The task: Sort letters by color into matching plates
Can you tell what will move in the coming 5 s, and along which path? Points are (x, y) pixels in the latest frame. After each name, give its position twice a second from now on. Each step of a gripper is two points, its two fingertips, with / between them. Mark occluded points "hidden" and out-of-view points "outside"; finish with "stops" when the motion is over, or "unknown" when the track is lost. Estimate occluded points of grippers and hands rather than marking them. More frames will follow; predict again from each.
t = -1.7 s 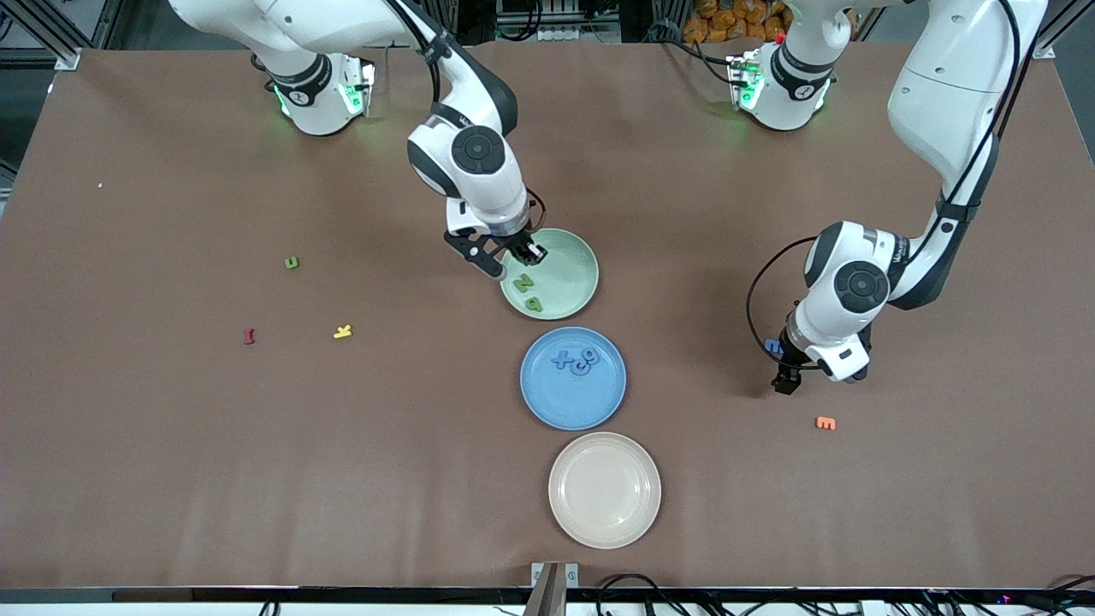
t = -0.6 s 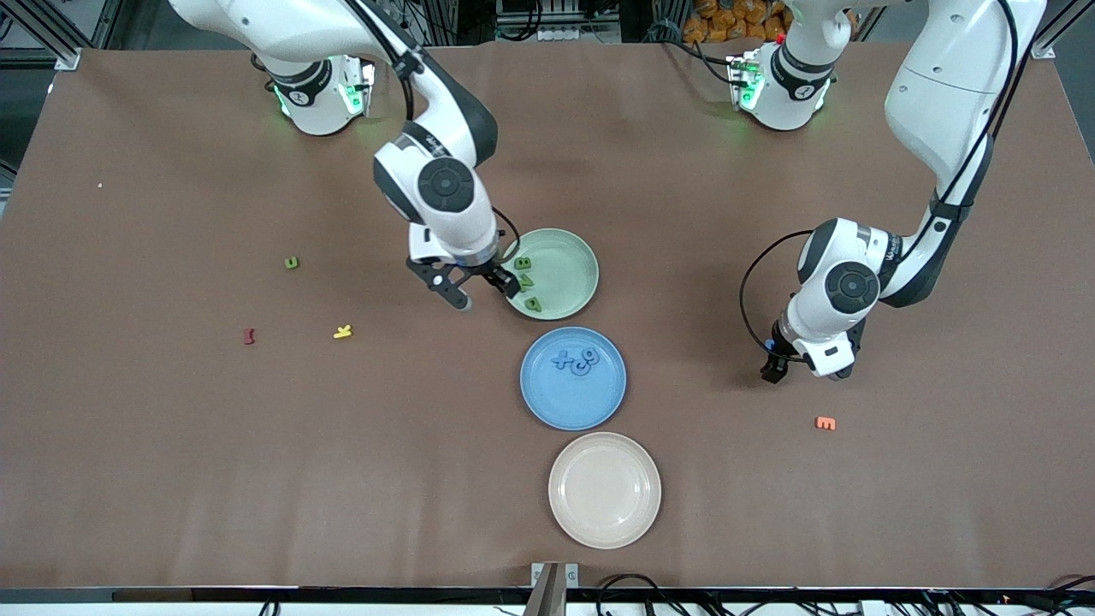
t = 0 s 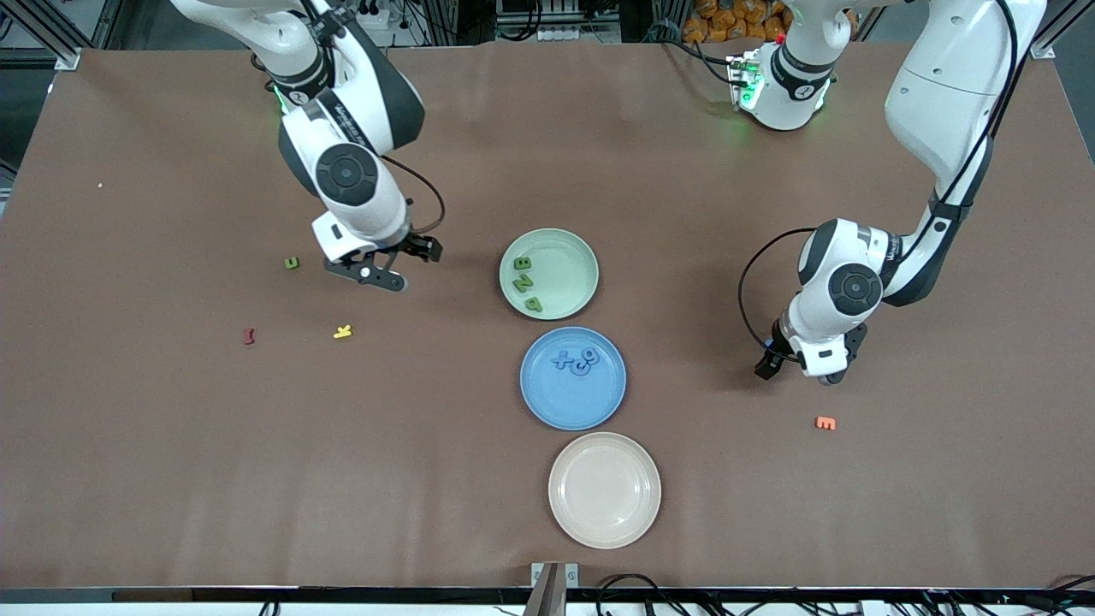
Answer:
small blue letter: (773, 346) (773, 346) (773, 346) (773, 346) (773, 348) (773, 351) (773, 353) (770, 359) (736, 359) (681, 357) (619, 351)
robot's left gripper: (761, 369)/(780, 333) (759, 372)/(772, 333) (768, 383)/(773, 341) (765, 380)/(771, 339) (766, 378)/(774, 337) (767, 374)/(773, 344) (771, 364)/(773, 351) (769, 369)/(771, 357) (735, 368)/(738, 356) (683, 367)/(689, 355) (614, 357)/(622, 347)
robot's right gripper: (382, 243)/(428, 258) (322, 239)/(371, 238) (296, 245)/(343, 236) (268, 259)/(313, 248) (256, 265)/(298, 255) (262, 267)/(301, 259) (272, 269)/(304, 262) (278, 264)/(306, 258) stops

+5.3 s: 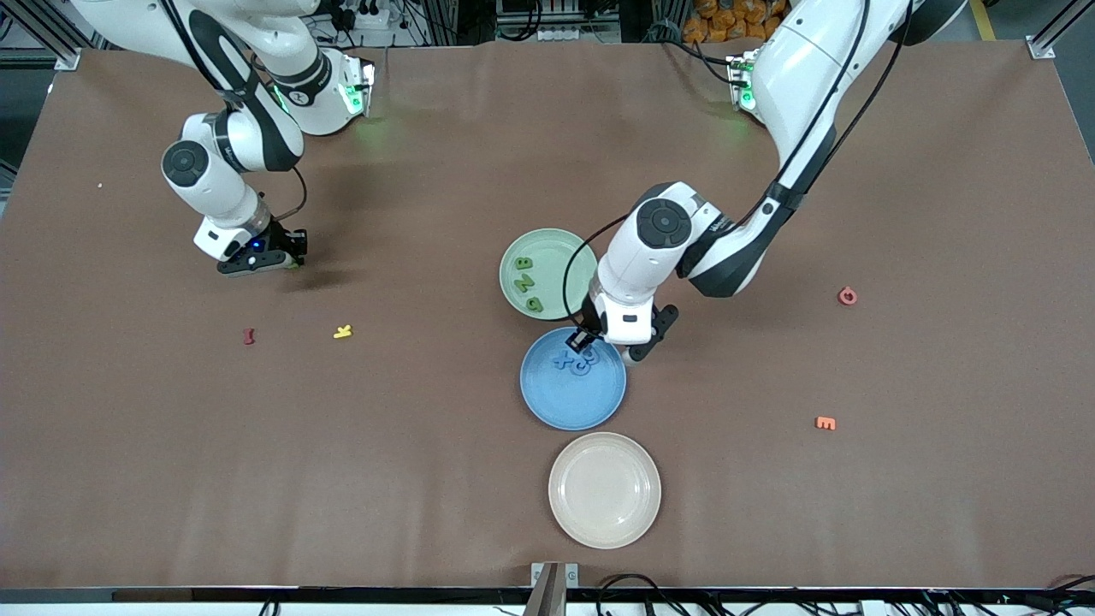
small lime-green letter: (291, 262) (290, 262) (283, 268) (273, 276) (306, 281) (359, 278) (413, 270) (458, 269) (501, 278) (518, 278) (518, 275)
robot's left gripper: (577, 350)/(585, 340) (568, 362)/(585, 343) (572, 377)/(600, 346) (617, 392)/(653, 365) (696, 376)/(744, 362) (750, 339)/(803, 335) (764, 305)/(820, 302) (821, 271)/(882, 267) (853, 249)/(919, 251) (874, 239)/(945, 246) (881, 238)/(952, 244)
robot's right gripper: (283, 264)/(301, 260) (286, 264)/(297, 262) (277, 270)/(289, 268) (264, 275)/(276, 274) (296, 281)/(308, 282) (357, 280)/(368, 282) (418, 266)/(429, 270) (459, 263)/(469, 267) (498, 273)/(507, 279) (513, 268)/(522, 275) (517, 260)/(527, 266)

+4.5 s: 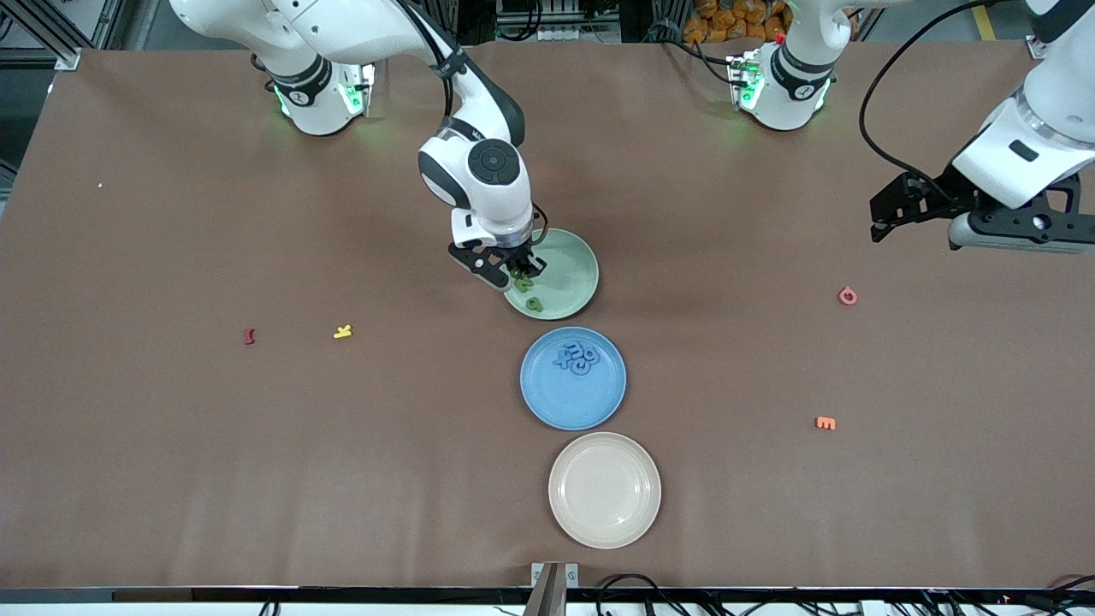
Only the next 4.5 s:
robot's right gripper: (513, 268)/(523, 274) (516, 259)/(527, 266) (502, 249)/(533, 269) (494, 251)/(524, 271) (469, 246)/(502, 267) (415, 233)/(452, 252) (355, 214)/(397, 231) (273, 206)/(322, 214) (184, 204)/(240, 203) (131, 208)/(192, 205)

